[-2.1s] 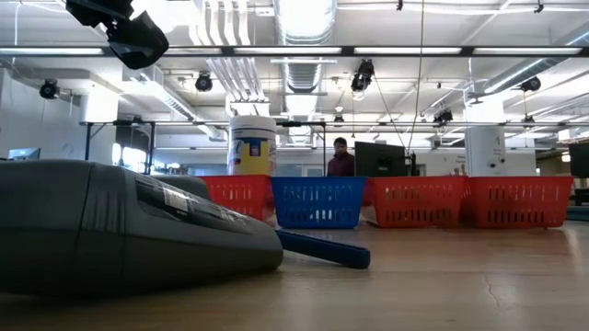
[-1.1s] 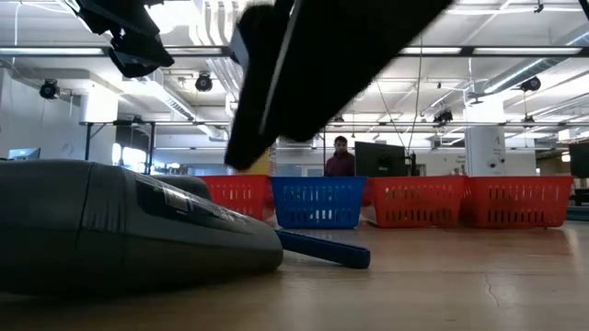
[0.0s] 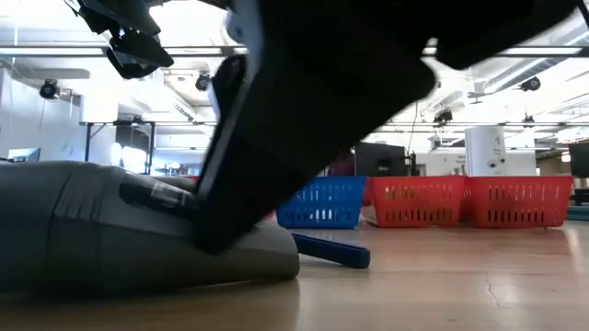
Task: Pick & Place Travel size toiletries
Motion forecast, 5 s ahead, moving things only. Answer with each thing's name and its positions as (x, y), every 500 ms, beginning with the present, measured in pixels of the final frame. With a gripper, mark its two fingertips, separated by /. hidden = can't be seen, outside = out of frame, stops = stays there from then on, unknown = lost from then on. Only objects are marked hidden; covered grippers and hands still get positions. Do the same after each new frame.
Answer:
dark gray electric shaver: (110, 230) (110, 230) (106, 228) (165, 162) (224, 97) (242, 49) (246, 30) (246, 26) stops
robot's left gripper: (170, 61)/(159, 30) (171, 61)/(159, 30) (171, 61)/(159, 30) (170, 60)/(158, 29) (161, 35)/outside outside outside/(218, 5) outside/(214, 1) (244, 10)/(214, 28) (251, 19)/(231, 37) (249, 26)/(233, 40)
robot's right gripper: (209, 244)/(198, 220) (204, 295)/(201, 254) (195, 293)/(203, 265) (170, 214)/(188, 215) (275, 108)/(284, 126) (255, 25)/(270, 54) (256, 16)/(272, 46) (256, 14)/(272, 44) (257, 10)/(272, 42) (257, 8)/(273, 40) (261, 4)/(284, 48)

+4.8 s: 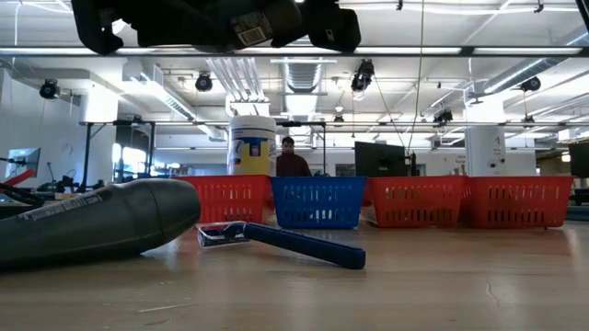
dark gray electric shaver: (245, 23) (243, 27) (246, 19) (244, 6) hidden hidden hidden hidden hidden (416, 41) (434, 72)
robot's left gripper: (249, 21)/(233, 35) (247, 33)/(235, 43) (250, 37)/(239, 11) (259, 7)/outside outside outside outside outside outside (233, 29)/outside (198, 86)/(183, 35)
robot's right gripper: (257, 7)/(274, 42) (297, 3)/(326, 47) outside/(336, 13) outside/(336, 7) outside/(328, 0) outside outside outside outside outside/(339, 3) (447, 51)/(462, 54)

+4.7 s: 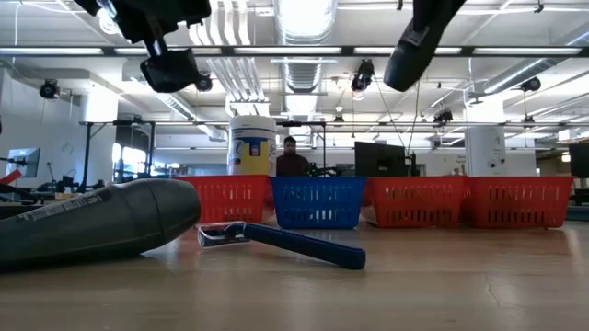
dark gray electric shaver: (416, 41) (446, 93) (477, 144) (496, 175) stops
dark gray electric shaver: (90, 223) (90, 223) (90, 223) (90, 223) (90, 223) (90, 223) (90, 223) (97, 220) (113, 213) (194, 99) (284, 21)
robot's left gripper: (202, 77)/(185, 18) (197, 88)/(183, 39) (195, 96)/(180, 51) (164, 111)/(137, 66) (125, 143)/(94, 96) (99, 187)/(95, 137) (56, 240)/(23, 208) (67, 277)/(52, 285) (84, 268)/(76, 277) (174, 117)/(181, 104) (281, 48)/(287, 15)
robot's right gripper: (412, 32)/(424, 36) (465, 85)/(480, 84) (463, 147)/(483, 145) (473, 154)/(514, 146) (442, 123)/(481, 124) (424, 111)/(440, 113) (415, 94)/(433, 98) (413, 92)/(428, 95) (413, 94)/(425, 96) (380, 47)/(392, 76) outside/(358, 44)

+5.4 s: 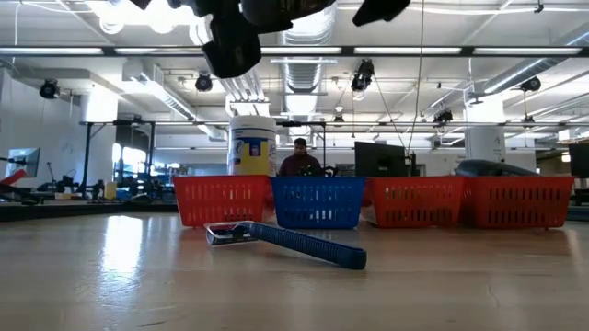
dark gray electric shaver: (497, 176) (497, 176) (497, 176) (497, 176) (497, 176) (497, 176) (500, 178) (506, 178) (509, 180) (509, 178) (511, 175)
dark gray electric shaver: (290, 3) hidden hidden hidden hidden hidden (477, 137) (470, 139) (496, 138) (499, 147) (477, 166)
robot's left gripper: (289, 25)/outside (317, 13)/outside (351, 15)/outside (353, 7)/outside (352, 13)/outside (341, 63)/(348, 3) (332, 78)/(341, 20) stops
robot's right gripper: outside/(356, 28) outside outside outside outside (458, 61)/(439, 73) (479, 139)/(467, 139) (481, 139)/(472, 141) (510, 121)/(496, 134) (513, 144)/(499, 155) (477, 139)/(465, 146)

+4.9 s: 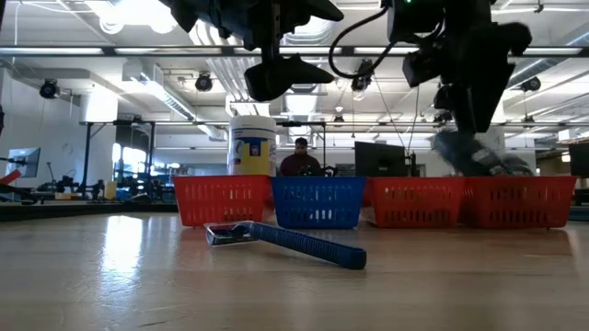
dark gray electric shaver: (477, 162) (478, 182) stops
blue disposable razor: (286, 243) (286, 243) (286, 243) (286, 243) (263, 238) (262, 64) (248, 116) (235, 167) (236, 171) (233, 188) (230, 207)
robot's left gripper: (330, 79)/(341, 21) (330, 80)/(341, 22) (244, 141)/(200, 107) (303, 213)/(260, 214) (256, 242)/(250, 243) (262, 74)/(263, 71) (246, 118)/(249, 115) (225, 175)/(230, 173) (227, 179)/(242, 171) (227, 178)/(246, 168) (225, 168)/(245, 157)
robot's right gripper: (484, 131)/(470, 144) (467, 144)/(461, 143) (484, 108)/(472, 119) (511, 99)/(493, 115) (531, 96)/(505, 115) (471, 67)/(457, 93) (460, 71)/(450, 93) (457, 72)/(448, 95) (459, 70)/(448, 97) (467, 72)/(453, 101) (472, 71)/(454, 102)

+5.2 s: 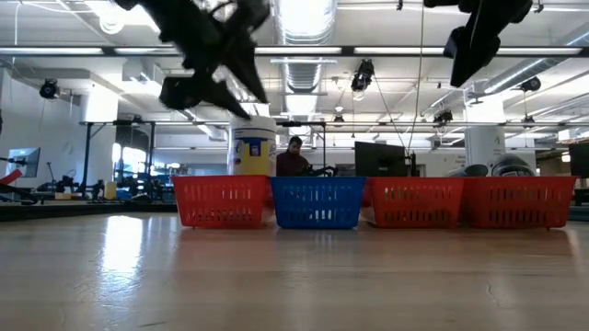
robot's left gripper: (247, 125)/(264, 111) (252, 74)/(262, 55) (237, 54)/(234, 30) (174, 51)/(165, 26) (168, 74)/(160, 52) (160, 69)/(151, 47) (131, 36)/(112, 7) (147, 54)/(134, 29) (151, 60)/(140, 36) (147, 75)/(134, 58) (150, 93)/(139, 88)
robot's right gripper: (474, 54)/(454, 89) outside/(456, 26) outside/(477, 23) outside/(486, 14) (470, 47)/(455, 83) (467, 99)/(455, 134) (476, 52)/(455, 98) (486, 50)/(459, 101) (482, 59)/(460, 104) (481, 63)/(461, 101) (479, 65)/(462, 99)

